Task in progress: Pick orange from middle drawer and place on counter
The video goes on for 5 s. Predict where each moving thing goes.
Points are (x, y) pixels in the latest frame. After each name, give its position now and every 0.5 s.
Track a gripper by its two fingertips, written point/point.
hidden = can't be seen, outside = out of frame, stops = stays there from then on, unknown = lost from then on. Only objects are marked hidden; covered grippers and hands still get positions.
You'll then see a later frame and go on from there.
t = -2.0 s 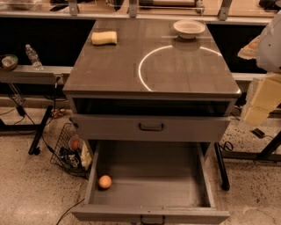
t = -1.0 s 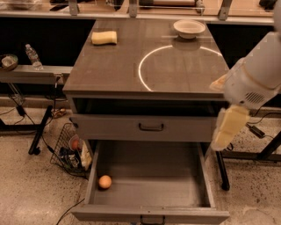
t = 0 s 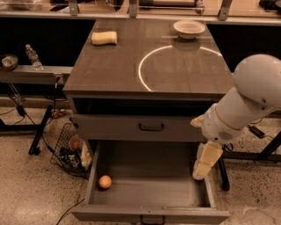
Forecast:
robot gripper: (196, 178)/(191, 123) (179, 185)/(178, 135) (163, 192)/(166, 146) (143, 196)/(150, 152) (125, 197)/(135, 155) (123, 196)/(133, 156) (120, 196)/(130, 157) (115, 197)/(125, 160) (109, 198)/(118, 162) (103, 198)/(111, 165) (102, 193)/(108, 169)

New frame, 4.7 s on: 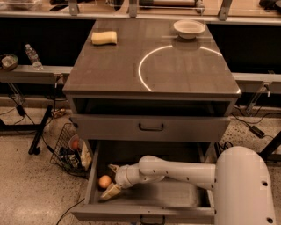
orange: (105, 182) (107, 181) (113, 179) (123, 178) (133, 177) (134, 174) (135, 171) (137, 163) (141, 150) (139, 130) (139, 114)
robot gripper: (101, 199)/(109, 166) (103, 191)/(108, 171) (109, 187)/(115, 172) (118, 186)/(124, 170) (127, 185)/(134, 169) (128, 182)/(135, 165) (128, 181)/(136, 162) (130, 173)/(138, 153) (134, 160)/(142, 139) (131, 141)/(139, 118) (132, 125)/(140, 103)

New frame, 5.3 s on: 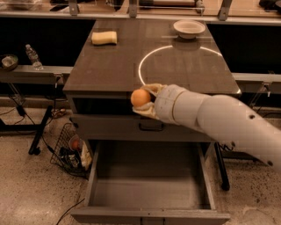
orange: (140, 98) (135, 68) (128, 54) (133, 51) (139, 55) (145, 60) (149, 65) (151, 63) (150, 65) stops
robot gripper: (133, 109)/(141, 87) (127, 80)/(136, 58) (121, 64)/(131, 44) (125, 61)/(137, 43) (131, 63)/(144, 47) (135, 67)/(150, 53) (138, 72)/(156, 56) (136, 74)/(171, 44) (142, 57)/(175, 27) (148, 45)/(183, 12) (154, 39)/(198, 0)

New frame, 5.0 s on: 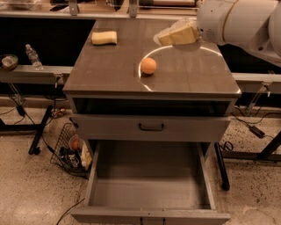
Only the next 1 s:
robot gripper: (154, 39)/(198, 0) (159, 40)/(201, 0) (179, 31)/(215, 0)

